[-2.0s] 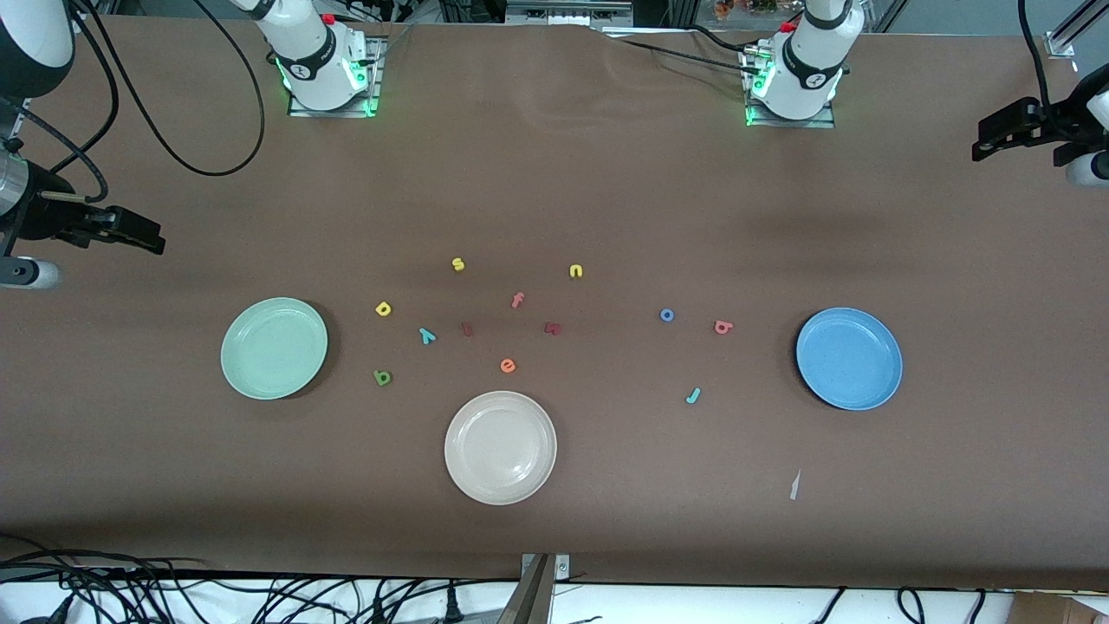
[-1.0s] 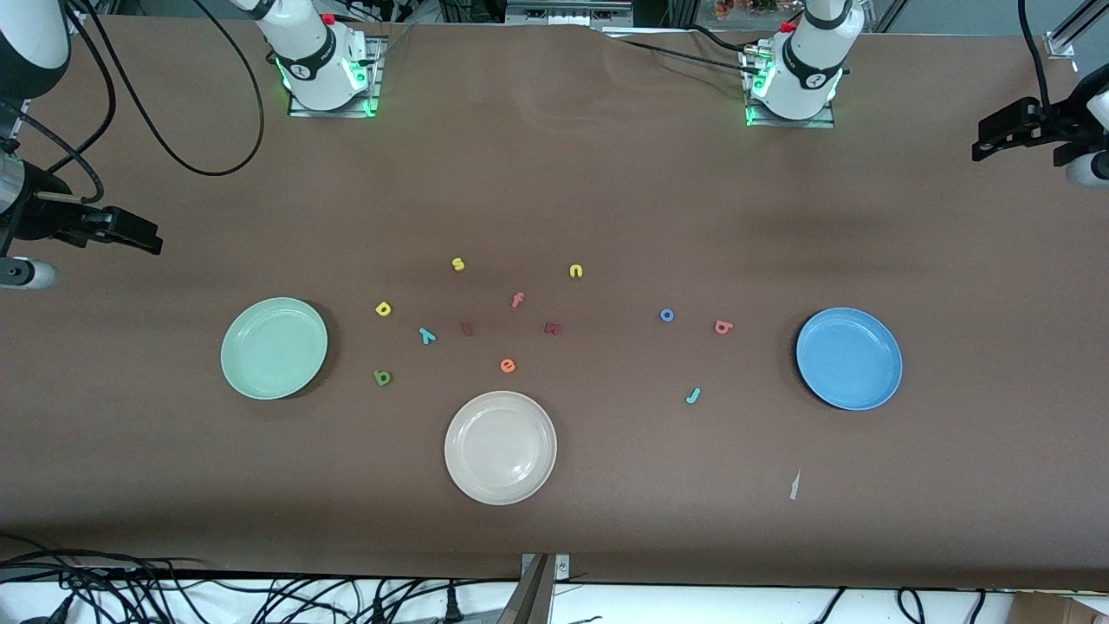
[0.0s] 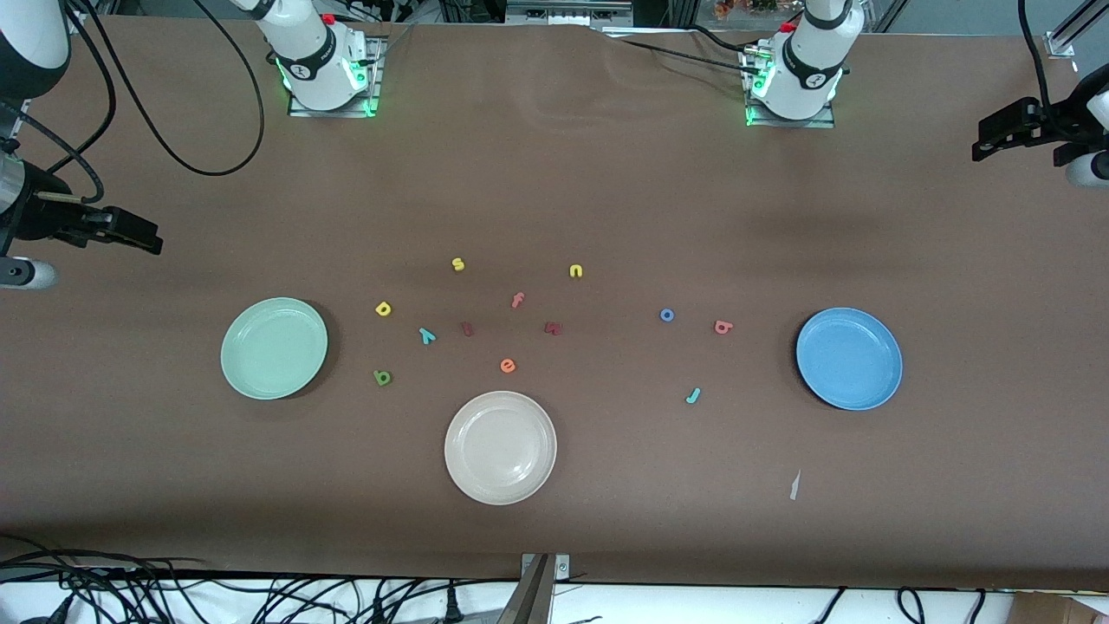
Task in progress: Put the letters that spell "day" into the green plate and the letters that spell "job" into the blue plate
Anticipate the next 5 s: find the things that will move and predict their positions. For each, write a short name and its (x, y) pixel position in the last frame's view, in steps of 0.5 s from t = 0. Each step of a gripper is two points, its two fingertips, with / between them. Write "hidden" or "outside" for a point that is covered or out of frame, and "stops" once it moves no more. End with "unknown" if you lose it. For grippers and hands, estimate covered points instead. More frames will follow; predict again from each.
robot's left gripper: (976, 153)/(1051, 158) (976, 153)/(1051, 158) (976, 153)/(1051, 158) (976, 153)/(1051, 158) (976, 153)/(1052, 158) (976, 153)/(1052, 158) (967, 162)/(1042, 169) (959, 171)/(1032, 178) (953, 171)/(1027, 180) (956, 178)/(1029, 186) (911, 210)/(975, 220)
robot's right gripper: (90, 242)/(157, 248) (90, 242)/(157, 248) (91, 242)/(158, 248) (91, 242)/(158, 248) (91, 242)/(158, 248) (92, 242)/(159, 248) (92, 242)/(159, 248) (104, 246)/(170, 251) (189, 268)/(248, 267) (293, 313)/(345, 309) (347, 326)/(393, 324)

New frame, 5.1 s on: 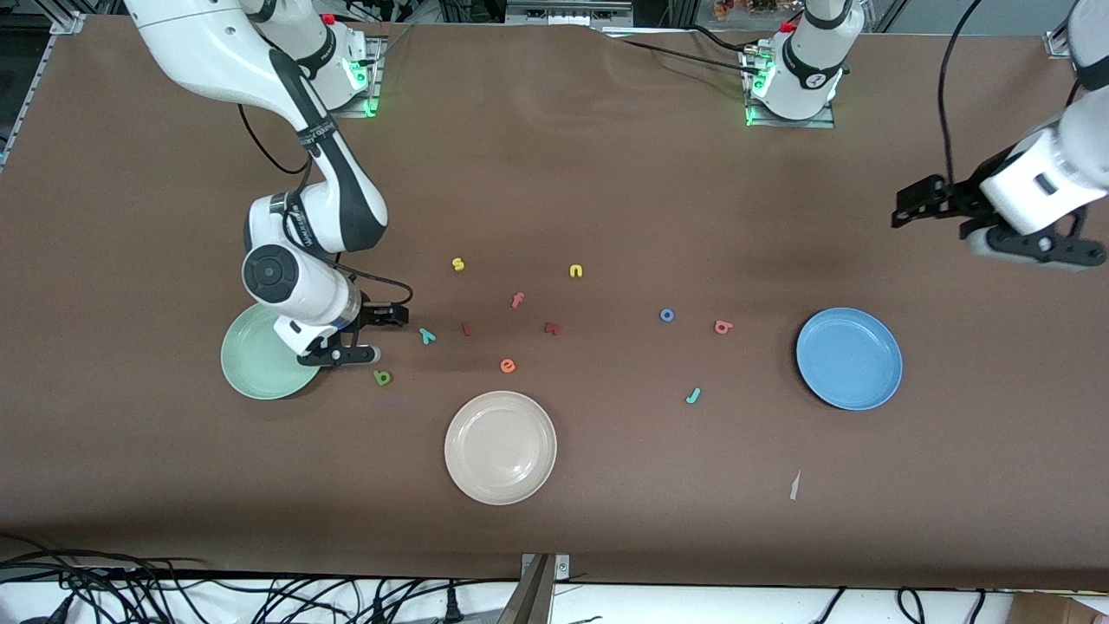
red letter b: (723, 326) (723, 326) (723, 326) (723, 326) hidden hidden hidden hidden hidden hidden (827, 340)
robot's left gripper: (896, 220)/(958, 231) (804, 270)/(859, 284) (760, 315)/(809, 328) (723, 321)/(767, 333) (704, 320)/(747, 333) (702, 309)/(743, 322) (706, 313)/(737, 323) (711, 316)/(733, 324) (714, 320)/(729, 325) (745, 332)/(762, 337) (827, 329)/(844, 335)
robot's right gripper: (352, 326)/(398, 323) (363, 318)/(404, 316) (370, 313)/(401, 312) (372, 312)/(397, 311) (374, 313)/(392, 312) (375, 312)/(390, 312) (372, 313)/(387, 312) (327, 327)/(343, 324) (271, 337)/(287, 333) (276, 350)/(318, 337) (338, 337)/(383, 329)

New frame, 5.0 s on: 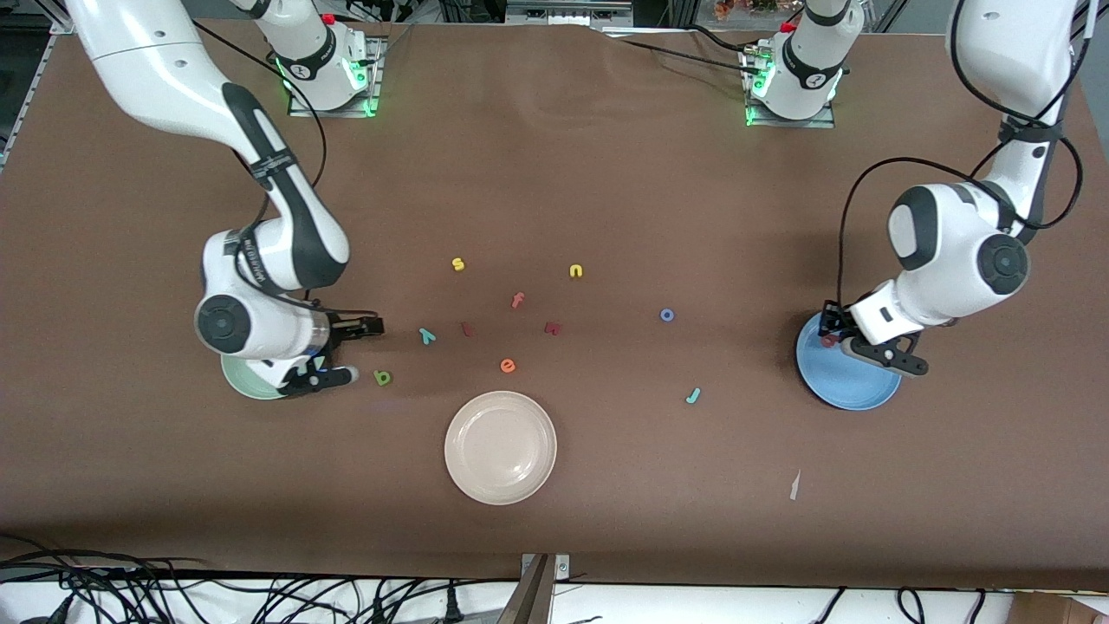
robot's left gripper: (823, 330)/(839, 336) (816, 323)/(849, 336) (762, 334)/(795, 345) (696, 366)/(730, 376) (678, 380)/(711, 389) (680, 386)/(711, 395) (680, 387)/(703, 394) (687, 391)/(696, 394) (698, 397)/(702, 399) (730, 393)/(735, 394) (839, 364)/(844, 366)
robot's right gripper: (332, 339)/(376, 331) (375, 335)/(418, 326) (398, 330)/(440, 314) (397, 338)/(435, 317) (400, 341)/(435, 320) (411, 342)/(441, 323) (418, 344)/(438, 329) (423, 343)/(433, 335) (416, 345)/(427, 337) (349, 343)/(361, 336) (288, 336)/(300, 329)

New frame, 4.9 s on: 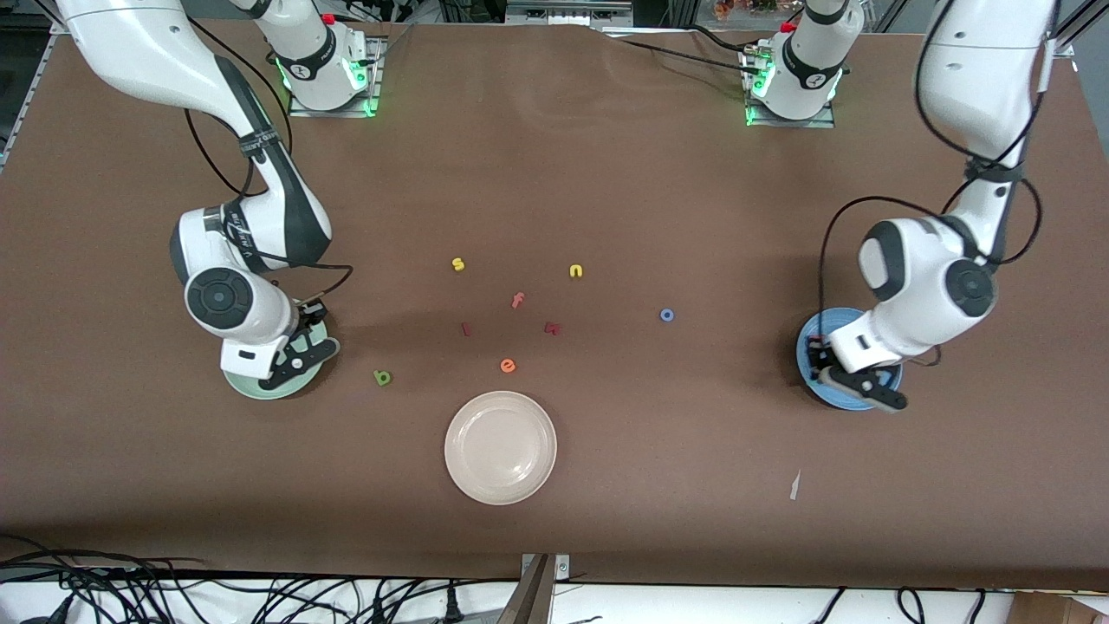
blue letter o: (665, 315) (665, 315) (665, 315) (665, 315) hidden hidden hidden hidden hidden (818, 331) (818, 331)
robot's left gripper: (818, 373)/(823, 376) (841, 348)/(861, 358) (740, 335)/(778, 350) (667, 315)/(704, 323) (654, 310)/(690, 318) (651, 309)/(683, 316) (656, 310)/(670, 313) (730, 336)/(744, 340) (849, 329)/(864, 335) (842, 319)/(880, 335) (872, 304)/(921, 323)
robot's right gripper: (293, 336)/(306, 329) (282, 339)/(293, 332) (278, 348)/(316, 325) (325, 344)/(368, 322) (353, 359)/(395, 336) (357, 373)/(397, 347) (363, 379)/(399, 352) (368, 379)/(397, 356) (375, 380)/(393, 364) (379, 379)/(390, 369) (376, 381)/(386, 372)

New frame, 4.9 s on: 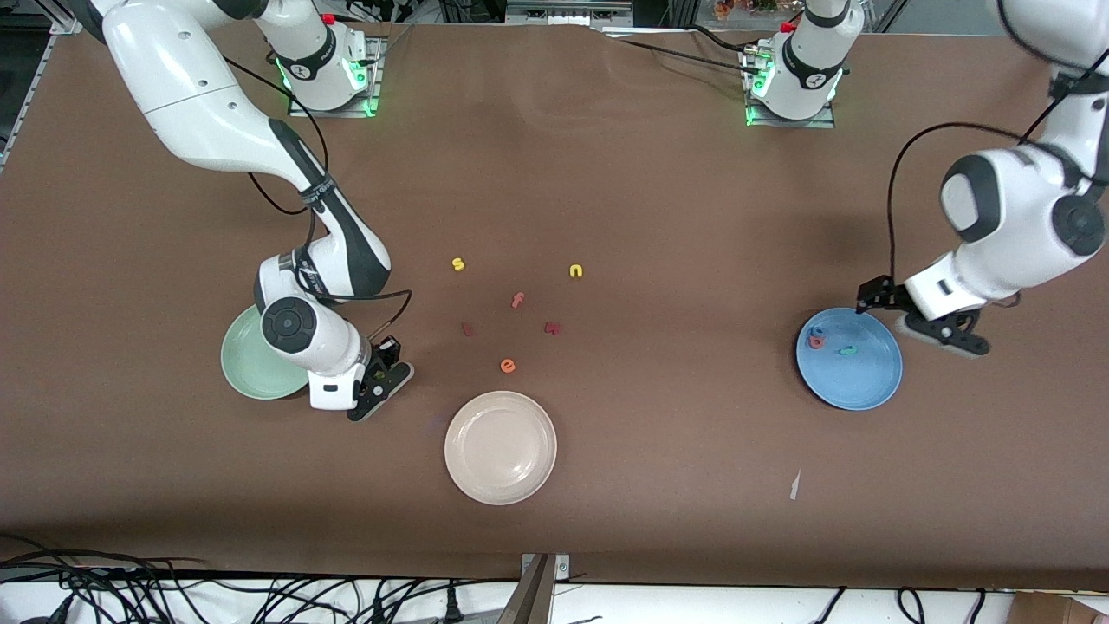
robot's left gripper: (859, 309)/(907, 327) (902, 285)/(957, 304) (984, 219)/(1055, 234) (988, 188)/(1064, 200) (965, 190)/(1041, 200) (939, 198)/(1011, 200) (932, 203)/(1003, 204) stops
robot's right gripper: (379, 381)/(389, 372) (336, 374)/(347, 365) (263, 358)/(278, 348) (255, 355)/(295, 329) (229, 322)/(274, 297) (224, 256)/(281, 230) (113, 184)/(187, 163) (103, 193)/(176, 182) (107, 193)/(179, 187) stops

